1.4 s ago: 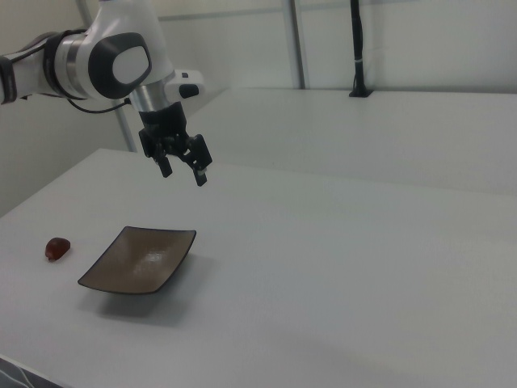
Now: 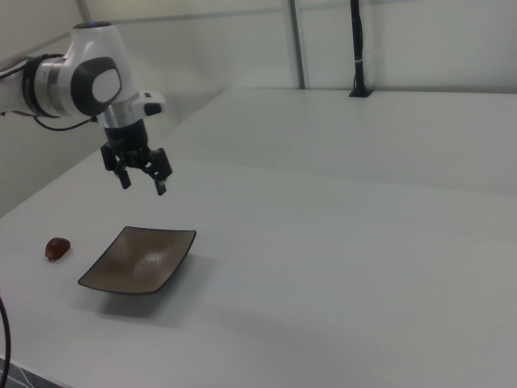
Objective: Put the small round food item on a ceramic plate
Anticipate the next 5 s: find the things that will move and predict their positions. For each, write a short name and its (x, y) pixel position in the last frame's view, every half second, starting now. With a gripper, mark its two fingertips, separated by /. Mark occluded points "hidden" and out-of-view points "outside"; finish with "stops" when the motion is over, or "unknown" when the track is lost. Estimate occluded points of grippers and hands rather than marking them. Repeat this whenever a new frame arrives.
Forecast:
small round reddish-brown food item: (57, 249) (57, 249) (57, 249) (57, 249) (60, 247) (84, 232) (107, 217) (123, 224) (132, 241) (141, 252) (145, 258)
gripper: (166, 193)/(134, 188) (103, 206)/(73, 201) (75, 230)/(47, 228) (75, 248)/(50, 246) (70, 247)/(64, 246) (80, 229)/(75, 229) (114, 214)/(110, 214) (143, 229)/(136, 231) (156, 225)/(126, 230) (164, 215)/(134, 217) (180, 186)/(146, 181)

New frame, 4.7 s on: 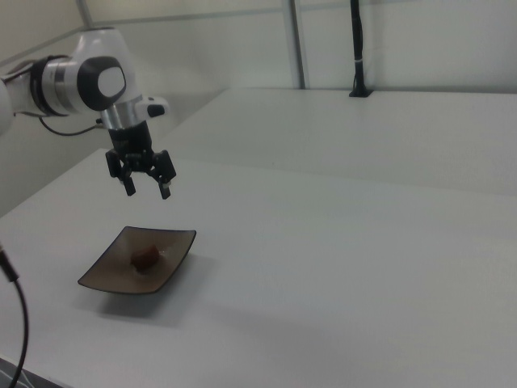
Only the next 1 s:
gripper: (168, 199)/(137, 196) (192, 181)/(159, 172) (204, 194)/(171, 184)

